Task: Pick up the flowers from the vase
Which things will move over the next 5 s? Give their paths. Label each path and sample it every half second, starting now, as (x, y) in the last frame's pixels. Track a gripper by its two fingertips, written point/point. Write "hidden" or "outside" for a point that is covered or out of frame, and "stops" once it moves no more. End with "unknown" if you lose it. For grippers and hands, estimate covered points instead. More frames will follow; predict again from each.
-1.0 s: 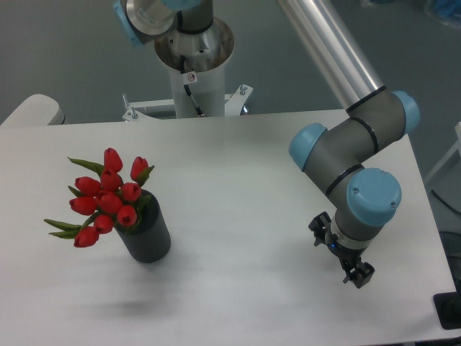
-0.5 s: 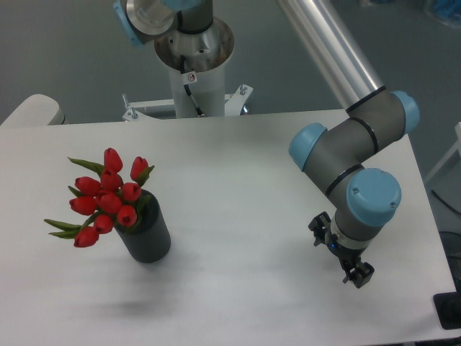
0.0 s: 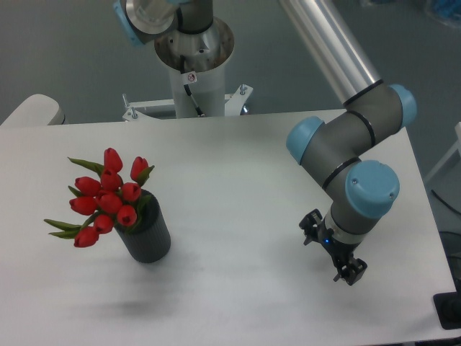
red tulip bouquet: (108, 203) (108, 203) (108, 203) (108, 203) (108, 203) (108, 203) (107, 204) (103, 207) (104, 199) (112, 180) (132, 162)
gripper: (337, 276)/(310, 242) (312, 274)/(282, 241) (270, 268)/(240, 233) (232, 239)/(203, 204) (175, 233)/(150, 194) (159, 230)/(136, 191) (132, 228)/(112, 186) (111, 216)/(107, 206) (111, 204)/(110, 202) (113, 187)/(112, 184) (130, 173)/(128, 170)

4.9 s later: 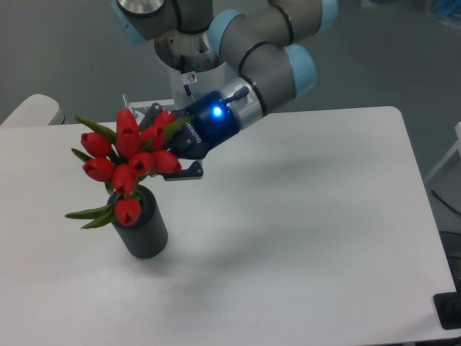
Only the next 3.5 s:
red tulip bouquet: (130, 164) (151, 145) (207, 172) (258, 217) (292, 268) (309, 271) (305, 262) (303, 254)
gripper: (127, 174)/(125, 172) (144, 156)/(142, 153) (205, 178)/(203, 175) (251, 228)/(249, 226) (291, 271)/(291, 271) (313, 271)/(313, 271) (313, 256)/(313, 256) (310, 251)/(310, 251)

